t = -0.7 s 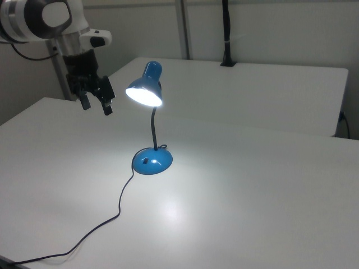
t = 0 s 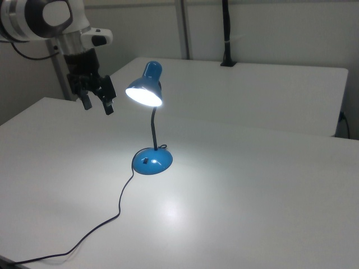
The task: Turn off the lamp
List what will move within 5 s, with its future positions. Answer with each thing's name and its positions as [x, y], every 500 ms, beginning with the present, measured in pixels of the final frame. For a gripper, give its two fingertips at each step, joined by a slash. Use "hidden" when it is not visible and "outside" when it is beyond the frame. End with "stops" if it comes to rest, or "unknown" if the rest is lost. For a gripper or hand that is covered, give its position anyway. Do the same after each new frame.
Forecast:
gripper: [110, 113]/[91, 109] [105, 115]/[99, 115] [105, 122]/[104, 122] [114, 153]/[113, 153] [128, 165]/[127, 165] [138, 169]/[137, 169] [142, 163]/[141, 163] [144, 162]/[143, 162] [145, 162]/[145, 162] [144, 164]/[144, 164] [135, 168]/[133, 168]

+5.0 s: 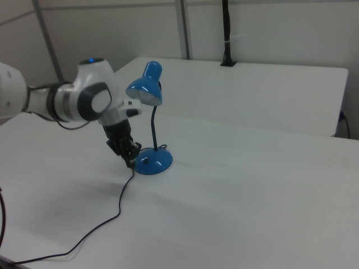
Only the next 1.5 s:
gripper: [134, 167]/[132, 167] [123, 145]/[115, 143] [118, 112]/[100, 109] [116, 112]/[97, 110]

